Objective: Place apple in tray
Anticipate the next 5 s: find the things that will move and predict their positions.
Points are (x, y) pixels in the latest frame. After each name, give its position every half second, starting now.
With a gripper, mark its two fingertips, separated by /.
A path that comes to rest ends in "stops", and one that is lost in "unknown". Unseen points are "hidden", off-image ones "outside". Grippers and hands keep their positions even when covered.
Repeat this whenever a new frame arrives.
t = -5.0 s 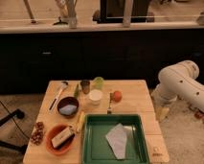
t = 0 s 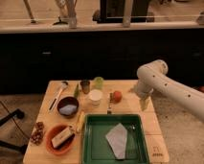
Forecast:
robot's right gripper: (142, 110)/(128, 93) (140, 108)/(125, 92) (136, 107)/(121, 91) (133, 106)/(118, 92) (131, 106)/(116, 92) (129, 104)/(114, 91) (129, 103)/(113, 90) (128, 101)/(113, 89) (128, 100)/(113, 88) (128, 100)/(113, 89) (128, 101)/(112, 90)

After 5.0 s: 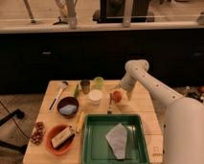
red apple: (117, 96) (117, 97) (118, 98) (118, 98) (118, 99) (119, 99) (119, 100) (119, 101) (120, 101) stops
robot's right gripper: (128, 101)/(112, 90) (128, 102)/(112, 92) (127, 103)/(112, 93) (127, 103)/(112, 93) (127, 103)/(112, 94) (123, 102)/(114, 97) (120, 100)/(118, 99) (121, 100)/(119, 99) (121, 101)/(120, 100) (121, 103)/(120, 102) (120, 105)/(118, 104)

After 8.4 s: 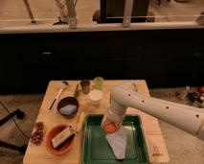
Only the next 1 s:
robot's right gripper: (110, 129)/(106, 128) (111, 132)/(103, 130) (106, 130)/(105, 130)

